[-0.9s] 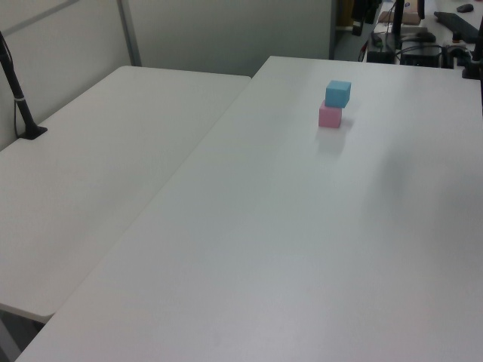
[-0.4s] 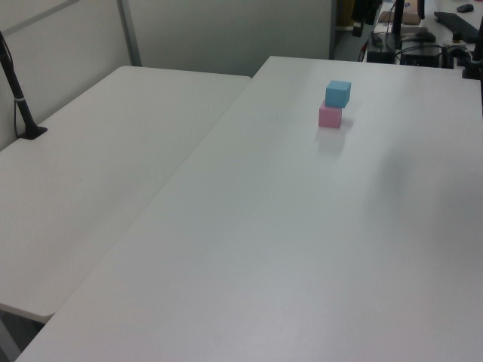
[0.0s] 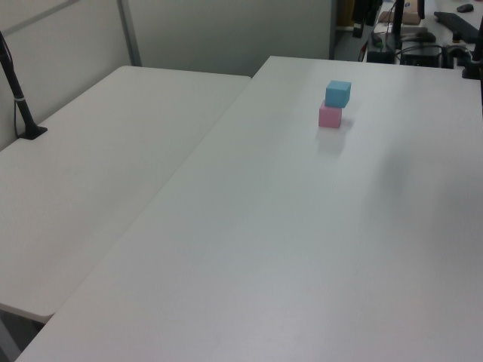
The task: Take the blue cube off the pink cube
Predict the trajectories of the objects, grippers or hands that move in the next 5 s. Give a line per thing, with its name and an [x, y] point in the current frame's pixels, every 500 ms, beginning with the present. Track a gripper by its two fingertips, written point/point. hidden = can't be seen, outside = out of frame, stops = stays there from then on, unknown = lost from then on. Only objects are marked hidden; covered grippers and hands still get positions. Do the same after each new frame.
blue cube: [338, 94] [338, 94] [338, 94] [338, 94] [338, 94] [338, 94] [338, 94] [337, 92] [346, 81] [383, 70] [406, 77]
gripper: [369, 26]/[358, 38] [370, 28]/[358, 39] [371, 28]/[362, 41] [375, 40]/[371, 53] [358, 60]/[349, 73] [353, 73]/[341, 87] [352, 82]/[341, 95] [349, 88]/[342, 96] [350, 76]/[344, 84] [391, 61]/[388, 69] [419, 65]/[417, 73]

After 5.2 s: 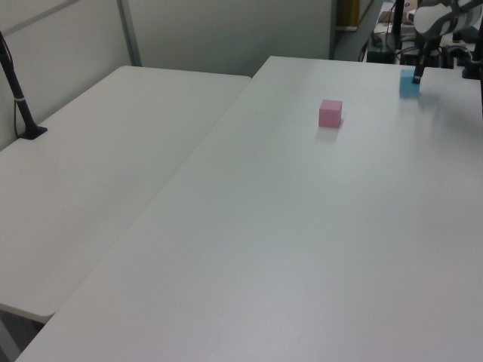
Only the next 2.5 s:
gripper: [419, 74]/[416, 82] [423, 74]/[419, 87] [425, 60]/[418, 74] [406, 25]/[390, 34] [385, 27]/[366, 34] [376, 30]/[361, 41]

